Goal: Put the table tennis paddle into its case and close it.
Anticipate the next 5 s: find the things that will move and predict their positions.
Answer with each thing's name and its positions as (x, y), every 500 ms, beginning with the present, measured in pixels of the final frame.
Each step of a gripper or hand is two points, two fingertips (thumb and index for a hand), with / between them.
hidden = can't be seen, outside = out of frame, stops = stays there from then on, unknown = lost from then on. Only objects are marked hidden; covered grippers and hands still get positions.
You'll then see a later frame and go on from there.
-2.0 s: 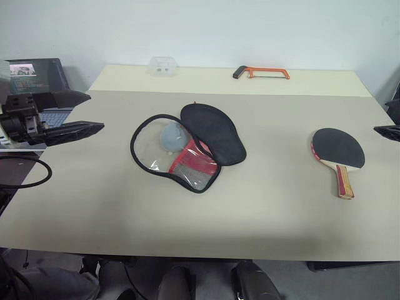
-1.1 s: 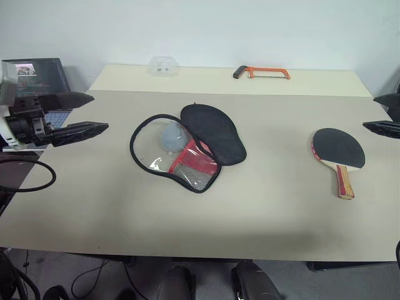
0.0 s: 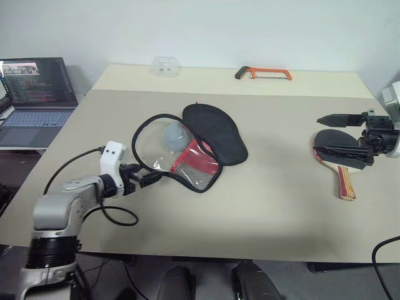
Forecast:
black and red paddle case: (191, 146) (192, 146) (193, 145) (195, 144) (211, 143) (225, 140) (236, 138) (242, 138) (238, 138) (236, 138) (233, 139)
blue and white plush keychain: (176, 137) (176, 137) (176, 137) (176, 136) (179, 134) (183, 132) hidden hidden (193, 130) stops
left gripper: (150, 166)/(164, 173) (160, 165)/(171, 168) (170, 163)/(177, 163) (172, 159)/(175, 158) (184, 153)/(187, 153) (194, 143)/(197, 145) (202, 137)/(205, 139) (209, 137)/(212, 140) (204, 139)/(207, 141) (193, 126)/(208, 145) (173, 118)/(183, 142)
right gripper: (316, 121)/(312, 148) (314, 119)/(310, 145) (312, 117)/(308, 142) (314, 119)/(309, 145) (318, 120)/(312, 146) (323, 121)/(316, 146) (327, 121)/(319, 147) (323, 122)/(314, 148) (321, 127)/(311, 151) (324, 127)/(309, 146) (333, 141)/(322, 148)

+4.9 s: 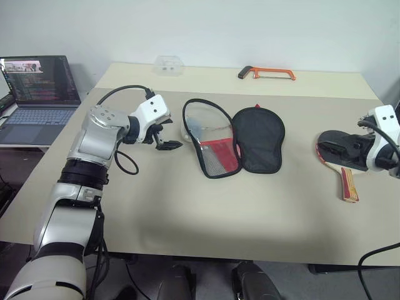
table tennis paddle: (342, 159) (340, 157) (338, 156) (336, 154) (331, 150) (303, 122) (261, 119) (248, 127) (249, 129) stops
black and red paddle case: (234, 139) (231, 139) (229, 139) (226, 139) stops
blue and white plush keychain: (193, 130) (190, 130) (188, 130) (184, 130) stops
left gripper: (173, 121)/(183, 144) (173, 103)/(181, 132) (182, 122)/(189, 151) (197, 130)/(200, 162) (197, 131)/(200, 161) (179, 126)/(184, 154) (160, 129)/(167, 155) (154, 132)/(163, 158) stops
right gripper: (329, 137)/(316, 144) (350, 156)/(345, 163) (354, 169)/(331, 172) (347, 167)/(329, 167) (342, 164)/(327, 166) (316, 139)/(302, 141) (277, 136)/(264, 138) (261, 142)/(249, 144) (260, 144)/(247, 146) stops

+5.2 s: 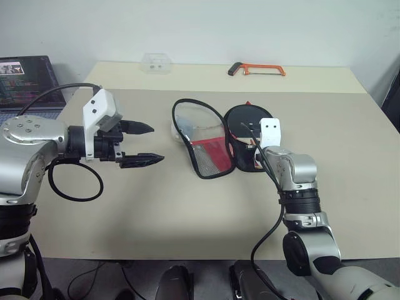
table tennis paddle: (251, 131) (252, 131) (252, 132) (254, 133) (258, 133) (260, 134) (263, 135) (264, 136) (262, 135) (259, 135) (258, 134)
black and red paddle case: (224, 138) (226, 138) (226, 138) (227, 139) (232, 139) (234, 139) (237, 140) (259, 137) (261, 139) (259, 139) (257, 139)
blue and white plush keychain: (182, 129) (183, 129) (184, 129) (185, 129) (190, 129) (193, 129) (196, 129) (203, 129) stops
left gripper: (154, 130)/(165, 157) (155, 131)/(166, 157) (152, 131)/(162, 156) (150, 139)/(160, 163) (173, 143)/(182, 165) (185, 141)/(192, 156) (197, 137)/(201, 145) (243, 125)/(246, 130) (244, 106)/(249, 114) (221, 102)/(229, 116) (201, 115)/(210, 134)
right gripper: (261, 146)/(248, 148) (264, 145)/(248, 148) (269, 136)/(246, 139) (292, 114)/(268, 121) (307, 132)/(294, 152) (327, 139)/(315, 161) (339, 142)/(326, 165) (345, 140)/(331, 164) (342, 137)/(327, 147) (321, 139)/(311, 143) (297, 148)/(295, 157)

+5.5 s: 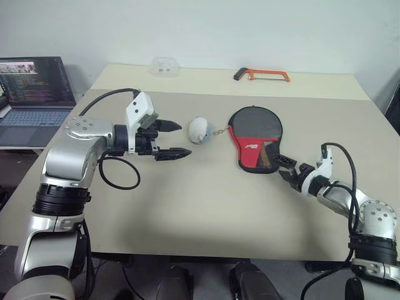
table tennis paddle: (257, 134) (254, 134) (252, 134) (253, 138) (261, 161) (255, 192) (254, 197) stops
black and red paddle case: (256, 139) (253, 138) (251, 139) (253, 144) (261, 168) (256, 201) (255, 207) (253, 208) stops
blue and white plush keychain: (200, 131) (198, 131) (196, 131) (198, 131) (208, 133) (211, 139) stops
left gripper: (182, 127)/(192, 152) (181, 129)/(191, 154) (180, 130)/(191, 154) (179, 130)/(191, 154) (181, 133)/(191, 156) (185, 133)/(194, 157) (185, 134)/(194, 158) (185, 134)/(194, 158) (190, 132)/(200, 154) (197, 129)/(210, 148) (205, 126)/(219, 144)
right gripper: (273, 156)/(278, 171) (264, 151)/(269, 162) (260, 151)/(265, 159) (263, 162)/(266, 167) (272, 194)/(273, 199) (268, 234)/(268, 239) (266, 241)/(267, 246) (275, 239)/(268, 250) (271, 222)/(258, 235) (254, 193)/(240, 205) (240, 170)/(225, 181)

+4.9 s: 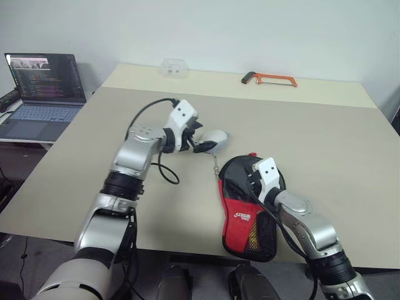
blue and white plush keychain: (214, 142) (211, 141) (212, 141) (218, 139) (232, 133) hidden (267, 126) hidden (274, 155) (272, 150) (271, 145)
left gripper: (203, 126)/(217, 143) (209, 130)/(222, 146) (210, 134)/(220, 149) (218, 135)/(224, 143) (233, 129)/(238, 136) (255, 126)/(259, 133) (270, 127)/(272, 135) (271, 159)/(269, 166) (274, 139)/(273, 166) (250, 139)/(252, 165) (226, 140)/(231, 165)
right gripper: (241, 170)/(226, 181) (237, 172)/(221, 182) (236, 174)/(222, 183) (234, 176)/(220, 186) (233, 177)/(218, 187) (232, 178)/(217, 189) (232, 180)/(218, 191) (230, 179)/(216, 190) (229, 179)/(216, 190) (243, 184)/(234, 202) (257, 188)/(253, 214)

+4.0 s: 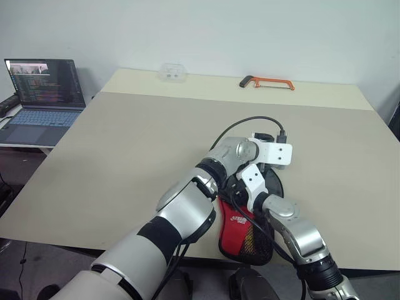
blue and white plush keychain: (274, 155) (272, 150) (271, 145) (270, 143) (269, 142) (268, 142) (268, 142) (269, 142) (271, 141) (272, 137) (292, 137)
left gripper: (274, 139)/(273, 166) (250, 139)/(252, 165) (226, 140)/(231, 165) (237, 163)/(243, 184) (251, 177)/(258, 194) (250, 179)/(258, 196) (252, 181)/(259, 197) (259, 182)/(264, 199) (266, 181)/(271, 197) (268, 180)/(273, 196) (274, 182)/(277, 199)
right gripper: (229, 179)/(216, 190) (243, 184)/(234, 202) (257, 188)/(253, 214) (281, 151)/(274, 178) (279, 130)/(274, 153) (266, 132)/(263, 153) (262, 132)/(260, 151) (260, 138)/(258, 153) (262, 141)/(261, 150) (264, 136)/(262, 144) (286, 133)/(283, 141)
human hand: outside outside outside outside outside outside outside outside (4, 132)/(12, 124) outside (1, 145)/(6, 136)

